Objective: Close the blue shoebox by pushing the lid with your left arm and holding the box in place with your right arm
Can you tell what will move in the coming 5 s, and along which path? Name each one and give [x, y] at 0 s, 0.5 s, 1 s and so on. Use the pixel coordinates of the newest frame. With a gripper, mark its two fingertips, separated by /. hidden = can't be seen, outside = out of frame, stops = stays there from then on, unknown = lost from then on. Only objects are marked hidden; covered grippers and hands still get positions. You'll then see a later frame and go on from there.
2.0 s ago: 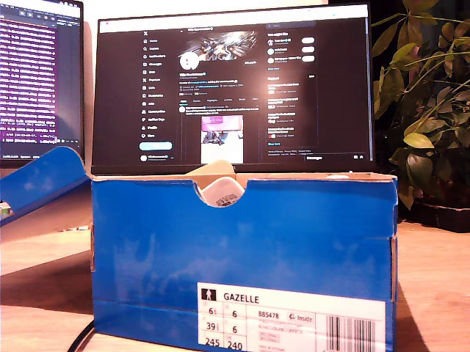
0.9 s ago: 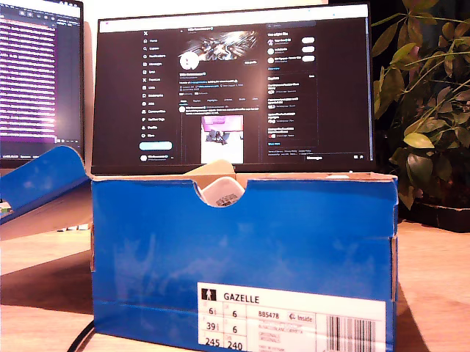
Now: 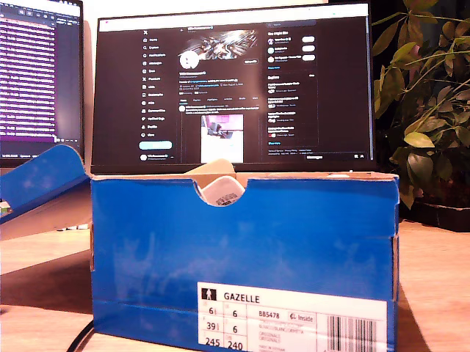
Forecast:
blue shoebox lid: [62, 195] [62, 195] [62, 195] [63, 193] [92, 155] [135, 123] [178, 91] [212, 127] [245, 180] [250, 197] [250, 199]
left gripper: outside outside [22, 220]/[25, 218] [37, 216]/[40, 214] [55, 161]/[59, 159] [108, 95]/[111, 92] [162, 28]/[164, 25] [175, 39]/[176, 35] [179, 70]/[177, 65] [179, 77]/[178, 72] [167, 98]/[168, 94]
right gripper: outside [424, 169]/[423, 164] [391, 188]/[389, 183] [379, 213]/[377, 208] [380, 211]/[379, 205] [376, 192]/[375, 186] [371, 173]/[370, 167] [367, 162]/[366, 157] [364, 154]/[363, 149] [366, 155]/[364, 150] [382, 144]/[380, 139]

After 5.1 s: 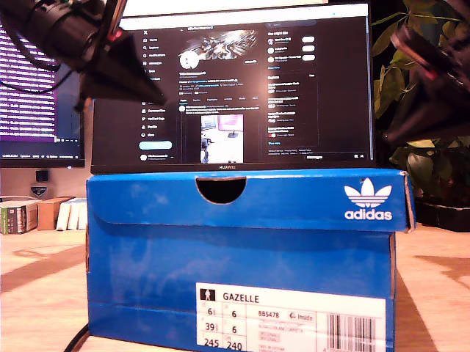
left gripper: [164, 103]/[166, 99] [122, 85]/[124, 81] [97, 81]/[101, 77] [61, 90]/[65, 86] [18, 79]/[21, 74] outside outside outside outside outside outside
right gripper: [386, 142]/[384, 136] [434, 113]/[432, 109] outside outside outside outside outside outside outside outside outside

